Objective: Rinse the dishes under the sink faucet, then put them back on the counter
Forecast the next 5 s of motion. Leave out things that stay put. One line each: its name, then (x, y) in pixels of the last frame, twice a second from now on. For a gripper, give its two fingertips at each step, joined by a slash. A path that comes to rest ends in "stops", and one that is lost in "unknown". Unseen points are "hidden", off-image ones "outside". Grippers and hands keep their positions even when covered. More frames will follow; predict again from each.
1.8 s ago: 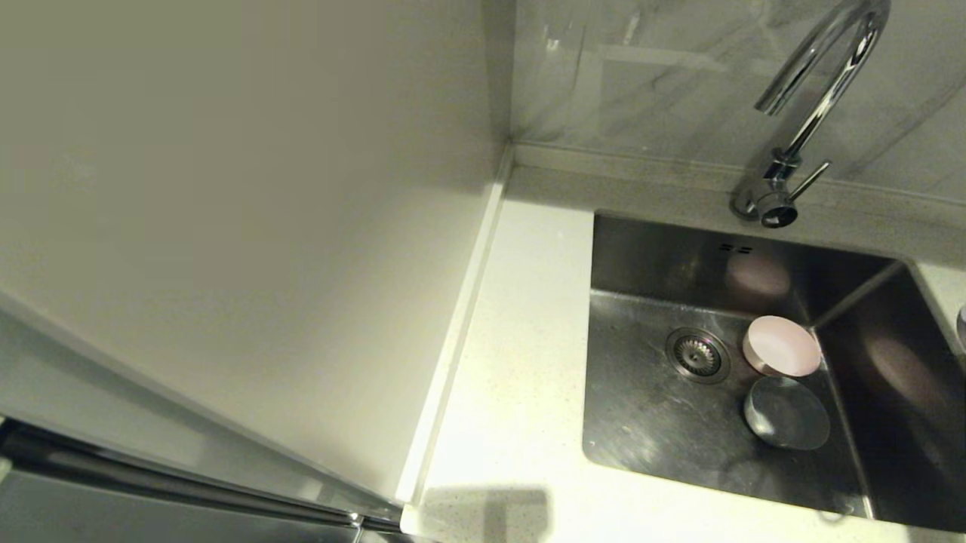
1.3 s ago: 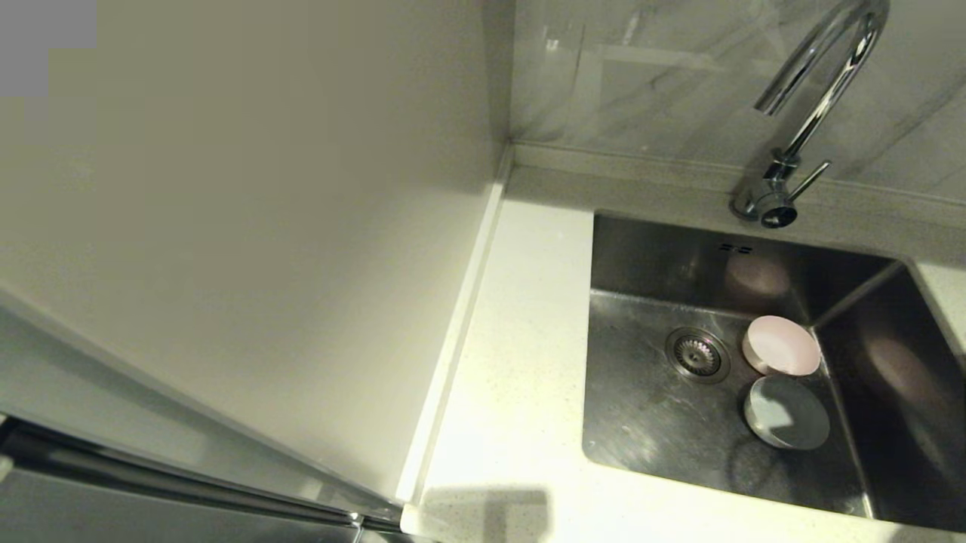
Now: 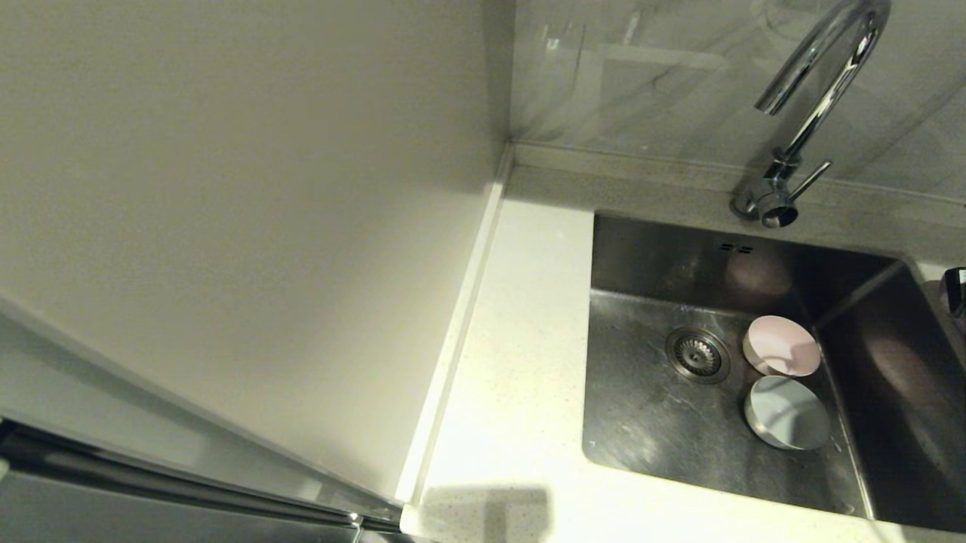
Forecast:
robot's right gripper: (944, 305)/(946, 305) (946, 309)/(948, 309) (932, 302)/(934, 302) (934, 303)/(936, 303) (916, 300)/(959, 300) (907, 284)/outside (839, 332)/(902, 315) (826, 416)/(884, 384) (761, 444)/(820, 415) (723, 395)/(795, 388) (722, 387)/(792, 389)

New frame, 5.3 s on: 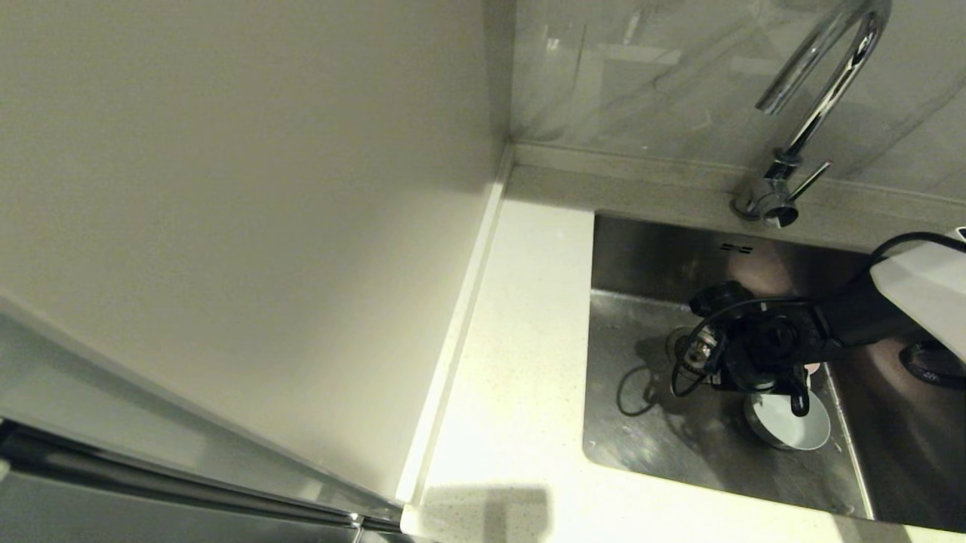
light blue bowl: (786, 413) (786, 413) (786, 413) (796, 412) (812, 409) (841, 409) (883, 413) (840, 407) (740, 377) (695, 389) (651, 401)
robot's right gripper: (721, 380)/(786, 384) (729, 380)/(792, 385) (739, 392)/(802, 398) (749, 400)/(788, 402) (772, 398)/(773, 398) (794, 386)/(796, 386) (837, 394)/(839, 394) (822, 388)/(824, 388) (759, 340)/(760, 341) (766, 235)/(766, 238) (764, 278)/(764, 280)

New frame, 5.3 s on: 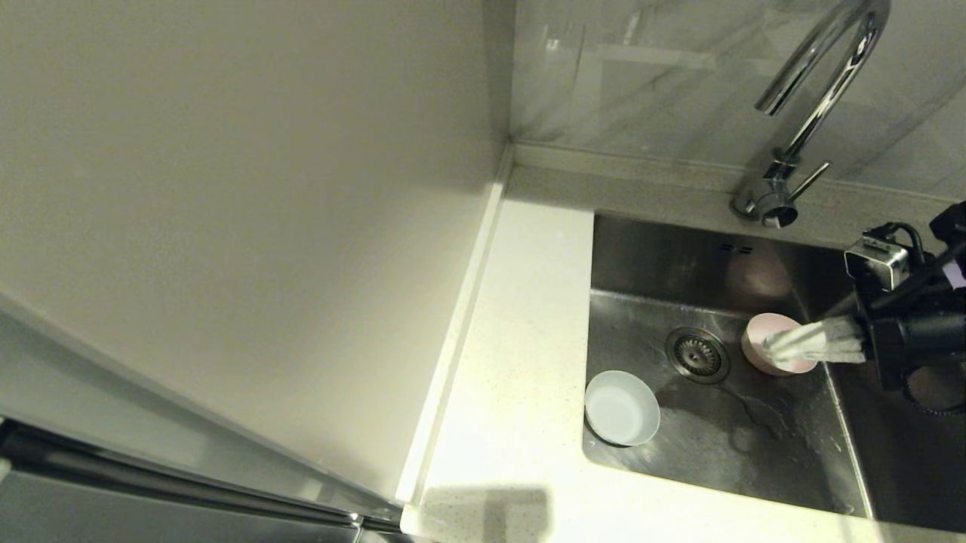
pink bowl: (780, 345) (780, 345) (780, 345) (780, 345) (780, 345) (780, 345) (780, 345) (780, 345) (780, 345) (794, 348) (809, 360)
robot's right gripper: (765, 348)/(766, 350) (749, 365)/(750, 364) (715, 370)/(716, 369) (707, 336)/(711, 332) (723, 358)/(751, 335) (711, 351)/(758, 345) (707, 318)/(757, 316) (723, 324)/(777, 322) (731, 336)/(784, 334) (747, 344)/(773, 342) (769, 352)/(771, 352)

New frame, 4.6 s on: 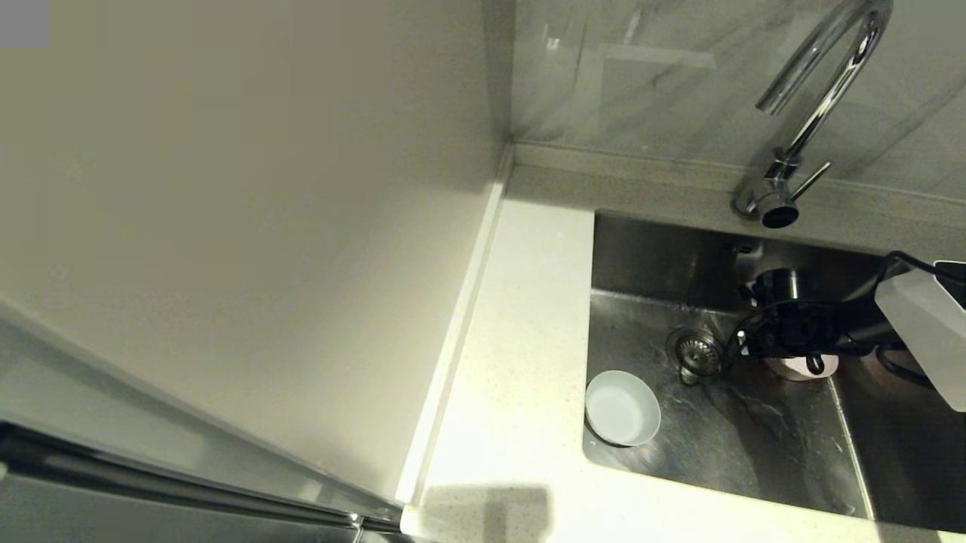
pink bowl: (798, 348) (812, 363) (832, 385) (845, 419) (788, 376) (770, 317) (764, 271) (781, 238) (829, 215) (892, 176) (952, 171)
robot's right gripper: (756, 346)/(764, 345) (771, 353)/(773, 353) (780, 377)/(782, 377) (807, 421)/(810, 421) (739, 330)/(740, 333) (734, 231)/(734, 235) (712, 266)/(712, 270) (734, 195)/(733, 199) (781, 177)/(781, 179) (856, 200)/(858, 199) (938, 197)/(941, 194)

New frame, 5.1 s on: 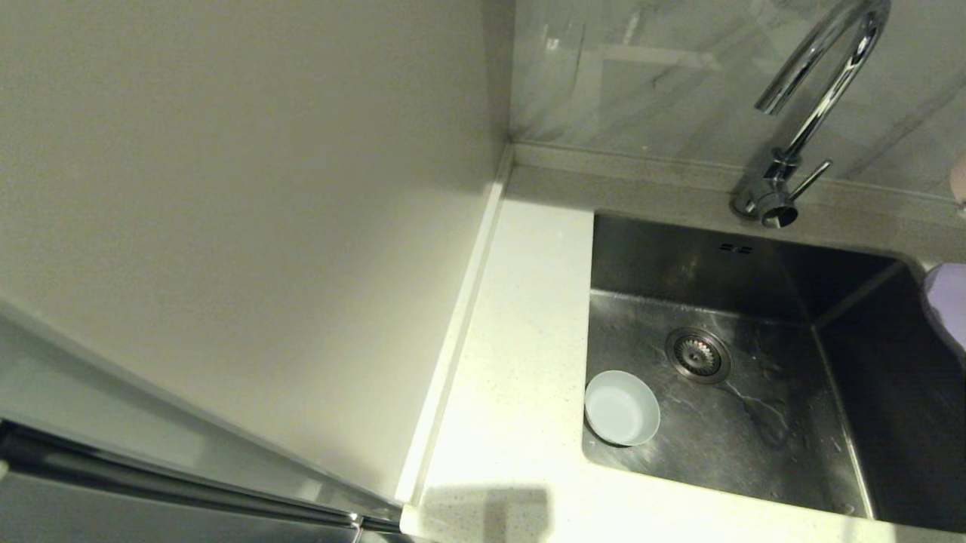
pink bowl: (963, 178) hidden hidden hidden hidden hidden hidden hidden (963, 294) stops
robot's right gripper: (959, 213)/(961, 210) outside outside outside outside outside (961, 317)/(963, 316) (951, 321)/outside (964, 267)/outside (864, 323)/(913, 288) (768, 388)/(807, 342)

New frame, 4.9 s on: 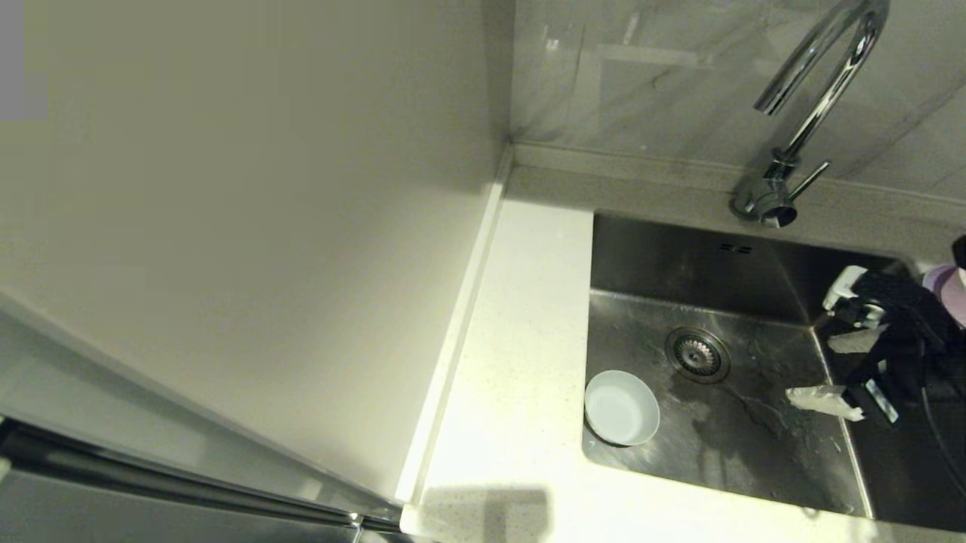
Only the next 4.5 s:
robot's right gripper: (790, 393)/(829, 346) (734, 374)/(774, 332) (716, 385)/(755, 342) (650, 399)/(686, 352) (634, 390)/(672, 346) (650, 410)/(684, 361) (636, 432)/(670, 384) (619, 420)/(657, 379) (620, 413)/(659, 374) (625, 419)/(664, 380)

